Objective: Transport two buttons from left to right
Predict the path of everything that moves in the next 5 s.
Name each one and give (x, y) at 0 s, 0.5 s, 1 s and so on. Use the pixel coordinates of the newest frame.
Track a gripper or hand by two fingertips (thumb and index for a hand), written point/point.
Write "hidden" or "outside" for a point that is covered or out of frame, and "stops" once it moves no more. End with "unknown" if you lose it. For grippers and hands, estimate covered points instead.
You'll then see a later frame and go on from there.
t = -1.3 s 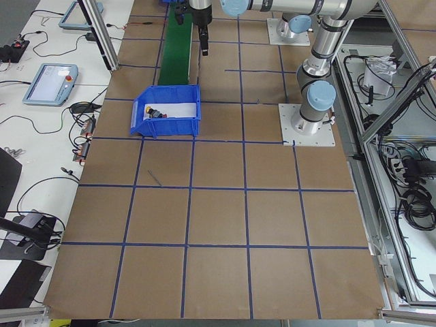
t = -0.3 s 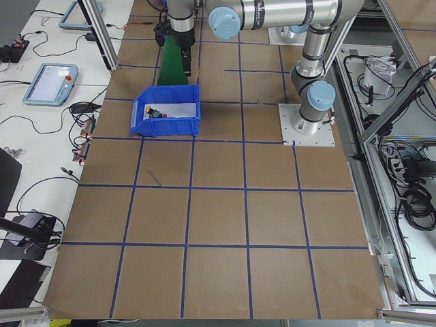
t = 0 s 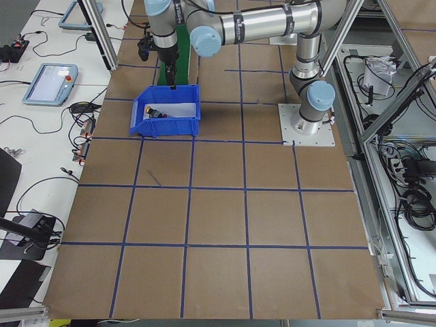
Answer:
yellow-capped push button: (153, 112) (153, 112) (153, 112) (153, 112) (153, 112) (153, 112) (153, 112) (153, 112) (152, 110) (152, 109) (158, 92)
robot's left gripper: (174, 89)/(175, 73) (158, 102)/(160, 87) (152, 109)/(156, 94) (150, 113)/(156, 99) (147, 114)/(155, 100) (148, 114)/(156, 101) (150, 116)/(159, 103) (151, 117)/(159, 105) (152, 116)/(157, 109) (151, 113)/(155, 107) (156, 99)/(159, 93)

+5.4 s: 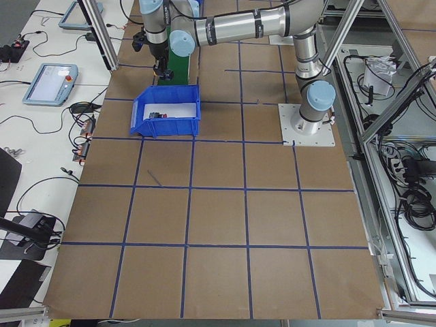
yellow-capped push button: (164, 74) (170, 65) (171, 66) (171, 71) (172, 70) (172, 69) hidden hidden hidden hidden hidden
human hand: outside outside outside outside outside outside outside outside (1, 37)/(3, 33) (6, 46)/(11, 43) (7, 45)/(12, 42)
robot's left gripper: (165, 75)/(167, 69) (172, 67)/(173, 62) (170, 71)/(171, 66) (170, 73)/(171, 67) (163, 73)/(165, 61) (154, 95)/(156, 81) (153, 110)/(155, 97) (152, 115)/(155, 105) (152, 118)/(155, 107) stops

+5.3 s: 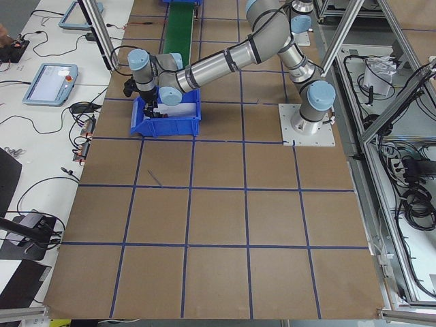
yellow-capped push button: hidden (173, 57) (173, 55) (174, 54) (174, 52) (174, 51) hidden hidden hidden hidden (175, 44)
red-capped push button: (158, 116) (158, 116) (159, 115) (161, 111) (168, 92) (174, 73) (174, 69) (170, 71) stops
human hand: (7, 45)/(13, 42) (7, 45)/(12, 42) (4, 46)/(8, 43) (1, 46)/(4, 44) outside outside outside outside outside outside outside
robot's left gripper: (152, 118)/(156, 108) (153, 118)/(156, 109) (154, 119)/(157, 110) (156, 117)/(158, 111) (160, 102)/(161, 96) (170, 77)/(171, 71) (170, 69)/(170, 63) (165, 74)/(165, 69) (165, 75)/(165, 67) (165, 68)/(166, 55) (183, 63)/(183, 49)
robot's right gripper: outside outside outside outside (207, 1)/outside (199, 7)/outside (192, 14)/(194, 4) (188, 24)/(191, 15) (180, 34)/(184, 24) (175, 38)/(180, 29) (175, 42)/(180, 32)

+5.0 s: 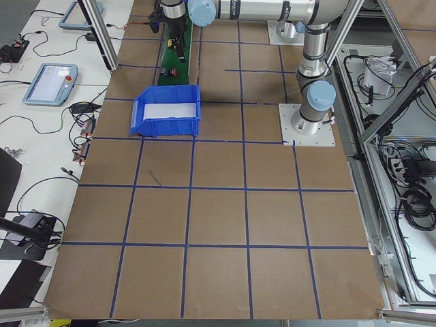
red-capped push button: (168, 72) (169, 70) (169, 69) (169, 68) (169, 66) (170, 64) (170, 63) (170, 62) (170, 61) stops
robot's left gripper: (184, 62)/(184, 48) (191, 59)/(190, 44) (193, 60)/(193, 45) (193, 58)/(193, 43) (190, 57)/(191, 43) (188, 52)/(189, 37) (188, 53)/(189, 38) (189, 53)/(190, 39) stops
robot's right gripper: (175, 42)/(180, 33) (176, 46)/(180, 36) (177, 45)/(179, 39) (176, 39)/(177, 35) (179, 13)/(179, 8) outside outside outside outside outside outside

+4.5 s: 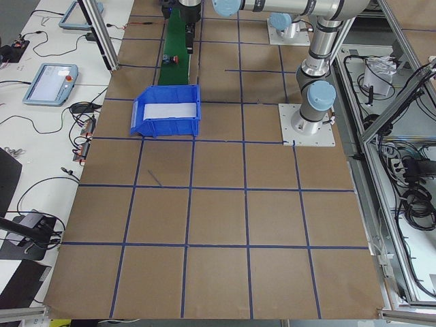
red-capped push button: (170, 59) (171, 58) (171, 56) (171, 54) (171, 53) (171, 52) (172, 50) (172, 48) (172, 47) stops
robot's right gripper: outside outside outside outside outside outside outside outside outside outside (170, 19)/(171, 13)

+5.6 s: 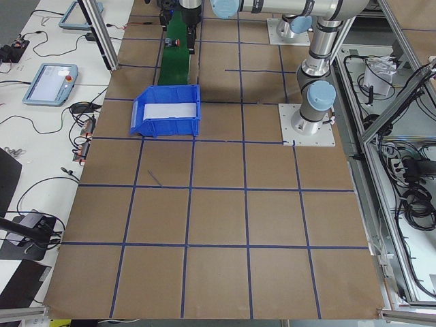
robot's left gripper: (192, 54)/(194, 40) (193, 55)/(195, 40) (195, 55)/(197, 41) (199, 56)/(201, 42) (203, 56)/(205, 41) stops
robot's right gripper: (163, 31)/(166, 25) (164, 35)/(166, 28) (167, 39)/(169, 32) (167, 40)/(169, 34) (166, 29)/(166, 25) (170, 1)/outside outside outside outside outside outside

